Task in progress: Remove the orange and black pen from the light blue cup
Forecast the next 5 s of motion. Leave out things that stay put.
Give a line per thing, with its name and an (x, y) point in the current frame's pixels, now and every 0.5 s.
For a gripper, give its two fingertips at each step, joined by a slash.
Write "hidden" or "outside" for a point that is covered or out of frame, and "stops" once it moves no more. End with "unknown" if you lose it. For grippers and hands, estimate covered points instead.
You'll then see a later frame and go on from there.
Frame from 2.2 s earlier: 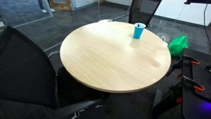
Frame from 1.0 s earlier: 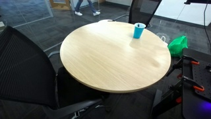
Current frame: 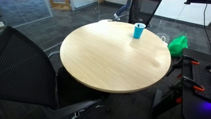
gripper: outside outside outside outside outside outside/(152, 2) (160, 8)/(146, 10) (159, 11)/(146, 12) (159, 11)/(146, 12) (158, 12)/(145, 14) (153, 17)/(142, 19)

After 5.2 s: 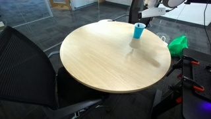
gripper: (152, 19)/(141, 21) (148, 21)/(142, 22) (146, 21)/(140, 23) (145, 22)/(139, 24) (144, 23)/(139, 24) (143, 24)/(138, 25) (143, 25)/(138, 27) (143, 26)/(138, 27) (142, 26)/(137, 27) (141, 26)/(136, 27) (141, 25)/(136, 26)

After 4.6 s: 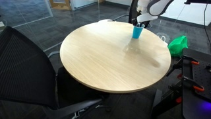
orange and black pen: (137, 31) (137, 30) (137, 30) (137, 30) (137, 29) (138, 28) (140, 25) (143, 19) (144, 13) (143, 15) (142, 20)
gripper: (141, 26)/(136, 27) (141, 24)/(136, 26) (140, 24)/(137, 25) (140, 24)/(139, 24) (140, 23)/(139, 24) (140, 21)/(139, 21) (143, 18)/(141, 18) (147, 10)/(146, 10) (149, 1)/(147, 1) (146, 5)/(144, 5) (145, 8)/(143, 9)

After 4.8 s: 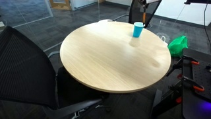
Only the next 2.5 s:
orange and black pen: (144, 18) (139, 23) (132, 38) (130, 44) (127, 49) (125, 54)
gripper: (146, 7)/(144, 8) (140, 13)/(138, 14) (130, 30)/(129, 31) (125, 42)/(124, 43) (123, 46)/(122, 48) (123, 44)/(118, 49)

